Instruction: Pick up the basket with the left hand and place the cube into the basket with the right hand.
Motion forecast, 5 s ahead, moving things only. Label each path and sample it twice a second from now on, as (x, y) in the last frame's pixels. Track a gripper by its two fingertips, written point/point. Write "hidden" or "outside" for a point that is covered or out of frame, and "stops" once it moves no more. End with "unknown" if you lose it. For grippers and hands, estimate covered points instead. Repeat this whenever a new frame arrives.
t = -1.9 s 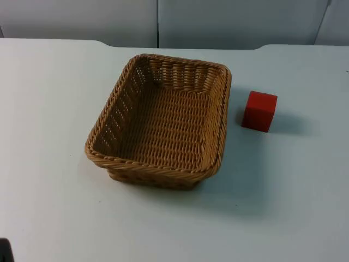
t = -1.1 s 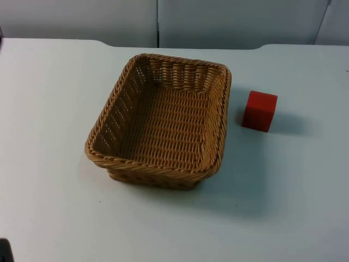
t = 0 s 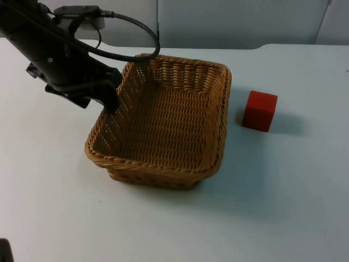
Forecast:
brown wicker basket: (161, 121) (157, 127) (147, 112) (147, 89) (146, 83) (146, 82) (146, 81) (146, 81) (143, 82) (139, 77) (139, 77)
robot's left gripper: (90, 106)/(115, 110) (109, 117)/(115, 117) (110, 96)/(115, 95) (100, 73)/(105, 72) (102, 71)/(107, 69) (102, 70)/(107, 68) (102, 70)/(107, 68) (102, 70)/(107, 68) (99, 64)/(105, 63) (96, 60)/(102, 59) (96, 60)/(102, 59)
robot's right gripper: outside outside outside outside outside outside outside outside outside outside (326, 45)/outside

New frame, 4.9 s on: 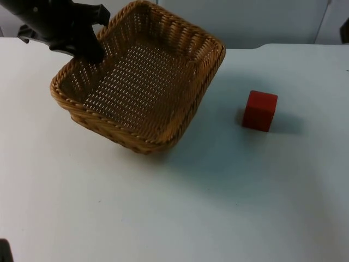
red cube: (260, 111) (260, 111) (260, 111) (260, 111) (259, 111) (254, 107) (242, 94) stops
robot's right gripper: outside (282, 99)/(324, 84) (265, 113)/(304, 98) (252, 105)/(290, 91) (243, 115)/(279, 101) (254, 123)/(266, 118) (257, 76)/(257, 76) (252, 93)/(268, 87) (235, 75)/(268, 65) (226, 87)/(259, 78) (222, 94)/(254, 85)

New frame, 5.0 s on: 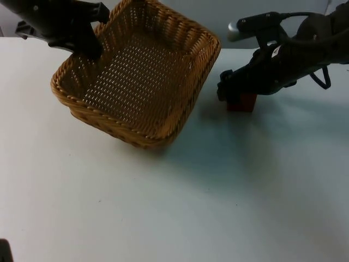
brown wicker basket: (136, 73) (136, 73) (136, 73) (136, 73) (135, 71) (135, 70) (133, 67) stops
red cube: (242, 94) (242, 94) (243, 93) (249, 60) (262, 12) (208, 19) (174, 32) (158, 72) (142, 110) stops
robot's left gripper: (94, 55)/(100, 54) (94, 55)/(100, 54) (94, 55)/(100, 54) (94, 55)/(100, 54) (94, 54)/(99, 53) (94, 53)/(99, 53) (92, 50)/(98, 49) stops
robot's right gripper: (222, 94)/(254, 85) (224, 90)/(251, 82) (225, 89)/(250, 83) (231, 58)/(255, 50) (245, 8)/outside outside (150, 23)/(178, 20) (143, 30)/(180, 26) (146, 15)/(184, 9) outside outside

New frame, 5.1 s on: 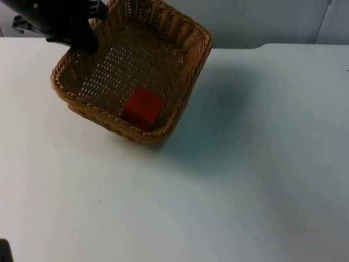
brown wicker basket: (132, 67) (135, 64) (152, 90) (162, 135) (185, 161) stops
red cube: (142, 110) (149, 102) (164, 119) (177, 165) (187, 201) stops
robot's left gripper: (91, 48)/(96, 48) (93, 44)/(99, 43) (108, 70)/(114, 68) (120, 116)/(126, 114) (127, 127)/(158, 120) (111, 46)/(134, 48) outside outside outside stops

